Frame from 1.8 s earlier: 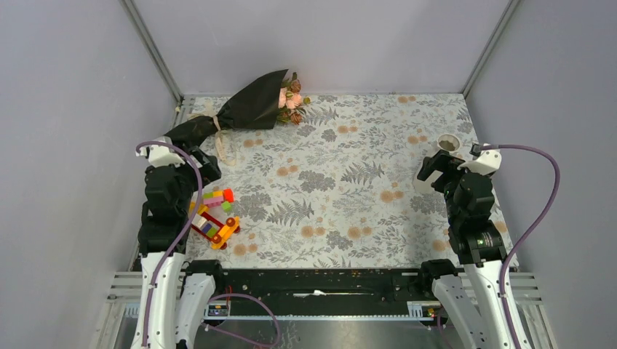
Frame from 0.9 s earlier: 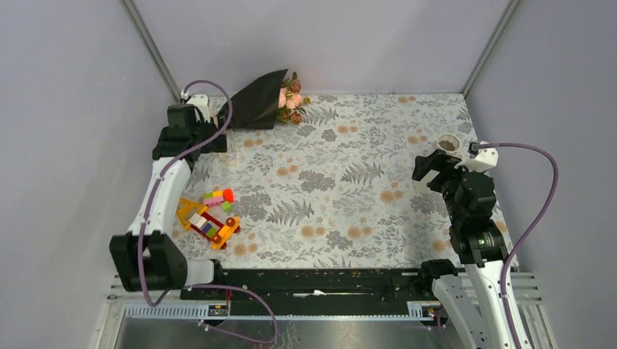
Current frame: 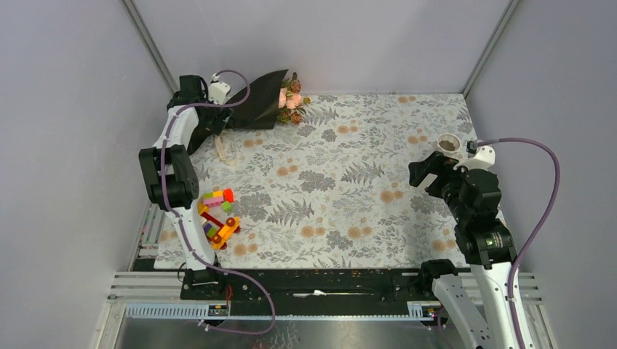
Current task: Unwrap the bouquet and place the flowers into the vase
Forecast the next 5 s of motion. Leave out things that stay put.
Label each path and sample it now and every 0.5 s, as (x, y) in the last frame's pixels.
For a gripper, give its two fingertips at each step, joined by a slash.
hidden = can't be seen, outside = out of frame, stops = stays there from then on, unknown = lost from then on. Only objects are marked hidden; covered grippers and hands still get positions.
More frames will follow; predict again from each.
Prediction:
flower bouquet in black wrapping: (248, 110) (248, 110) (258, 111) (272, 119) (273, 120) (273, 120) (273, 120) (273, 120) (271, 118) (269, 107) (267, 88)
cream ribbon: (222, 141) (222, 141) (232, 149) (263, 159) (266, 157) (266, 157) (266, 157) (266, 157) (267, 157) (265, 149) (270, 135)
robot's left gripper: (198, 116)/(220, 129) (206, 117)/(225, 130) (222, 126)/(236, 136) (246, 134)/(258, 143) (238, 120)/(257, 131) (241, 132)/(259, 143) (244, 132)/(261, 145) (246, 134)/(260, 146) (250, 138)/(256, 143) (250, 138)/(254, 140) (258, 119)/(262, 120)
robot's right gripper: (411, 164)/(437, 171) (414, 158)/(441, 166) (414, 158)/(441, 166) (417, 159)/(444, 166) (418, 160)/(446, 167) (416, 160)/(445, 167) (417, 161)/(445, 168) (418, 162)/(446, 168) (420, 165)/(449, 171) (415, 166)/(444, 171) (397, 157)/(423, 157)

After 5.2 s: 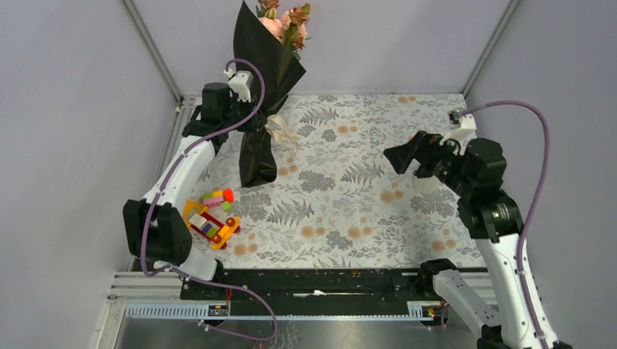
flower bouquet in black wrapping: (266, 83) (272, 91) (271, 94) (270, 96) (271, 97) (279, 100) (296, 104) (305, 120) (281, 154) (266, 160) (264, 168)
cream ribbon: (279, 131) (298, 144) (302, 158) (303, 158) (305, 158) (311, 161) (321, 168) (328, 178) (305, 195) (288, 193) (285, 194)
robot's left gripper: (263, 119)/(266, 120) (280, 127)/(283, 127) (285, 133)/(287, 134) (287, 130)/(288, 131) (289, 131)/(290, 132) (291, 136)/(293, 138) (281, 140)/(294, 151) (222, 143)/(247, 144) (205, 161)/(233, 159) stops
robot's right gripper: (385, 150)/(408, 150) (305, 139)/(323, 136) (278, 124)/(293, 119) (269, 123)/(283, 118) (268, 122)/(278, 118) (275, 126)/(276, 125) (293, 126)/(295, 126) (314, 144)/(316, 144) (288, 172)/(290, 171) (270, 172)/(272, 171) (262, 174)/(276, 167)

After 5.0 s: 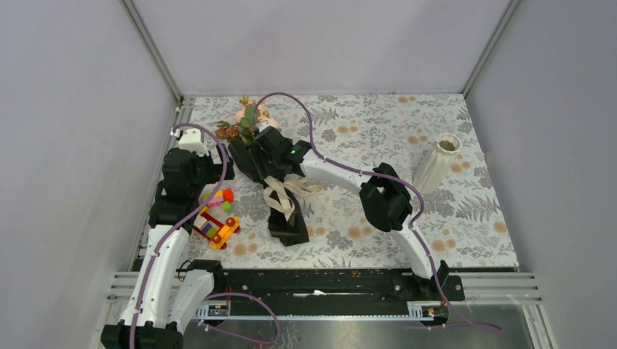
robot's left gripper: (201, 162)/(230, 159) (209, 160)/(237, 158) (222, 162)/(248, 159) (223, 159)/(249, 156) (224, 159)/(250, 157) (223, 159)/(249, 156) (217, 157)/(243, 154) (216, 159)/(242, 155) (212, 159)/(239, 155) (206, 159)/(234, 154) (236, 173)/(263, 170)
robot's right gripper: (261, 173)/(276, 166) (271, 169)/(291, 159) (299, 208)/(315, 203) (284, 212)/(297, 208) (287, 206)/(294, 203) (291, 207)/(291, 207) (280, 195)/(280, 195) (255, 191)/(255, 191) (249, 198)/(251, 198) (251, 198)/(263, 191) (304, 183)/(319, 179)

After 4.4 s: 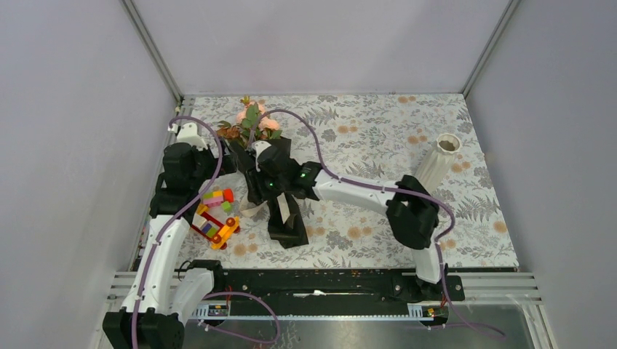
cream ribbon: (276, 200) (280, 198) (283, 196) (287, 195) (287, 195) (287, 195) (285, 194) (284, 194) stops
robot's left gripper: (207, 159)/(235, 154) (229, 168)/(256, 165) (269, 193)/(293, 189) (272, 197)/(291, 192) (275, 194)/(289, 190) (277, 195)/(286, 192) (279, 196)/(282, 195) (279, 191)/(279, 191) stops
robot's right gripper: (249, 199)/(260, 193) (295, 184)/(310, 179) (321, 186)/(333, 184) (322, 184)/(334, 184) (322, 182)/(333, 181) (324, 182)/(332, 181) (314, 186)/(321, 185) (305, 197)/(314, 195) (281, 209)/(291, 206) (274, 205)/(282, 203) (275, 201)/(279, 199)

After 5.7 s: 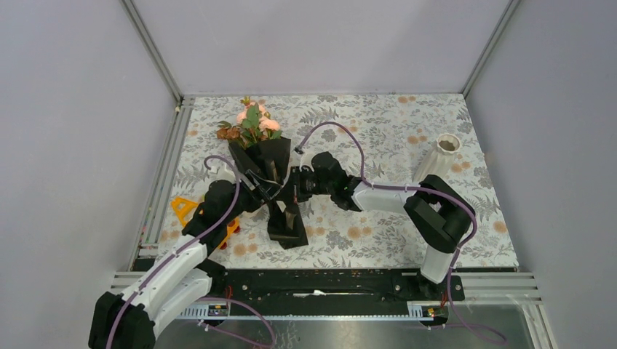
robot's left gripper: (268, 194)/(280, 186) (268, 200)/(282, 197) (278, 199)/(285, 196) (280, 199)/(285, 196) (284, 196)/(286, 195) (285, 198)/(285, 198) (273, 196)/(273, 196) (265, 190)/(265, 190) (260, 190)/(260, 190) stops
robot's right gripper: (277, 197)/(277, 197) (279, 192)/(279, 192) (277, 191)/(277, 191) (277, 191)/(277, 191) (277, 190)/(277, 190) (278, 192)/(280, 192) (300, 182)/(315, 180) (315, 197)/(331, 194) (310, 193)/(325, 190) (304, 198)/(315, 197) (304, 201)/(312, 200)

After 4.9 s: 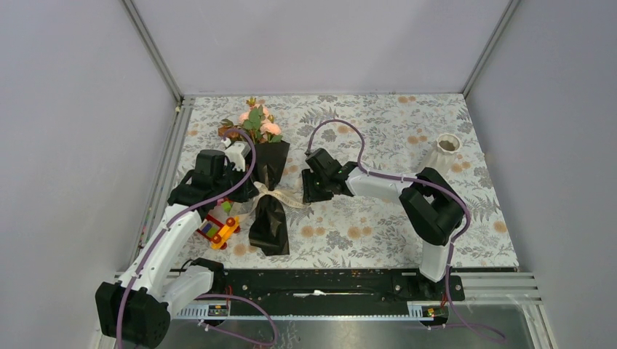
robot's right gripper: (304, 201)/(312, 200) (309, 206)/(310, 205) (306, 222)/(306, 222) (299, 219)/(306, 217) (293, 189)/(301, 191) (291, 185)/(298, 190) (292, 187)/(298, 194) (290, 187)/(295, 193) (291, 188)/(291, 188) (296, 185)/(296, 185) (304, 185)/(304, 185)

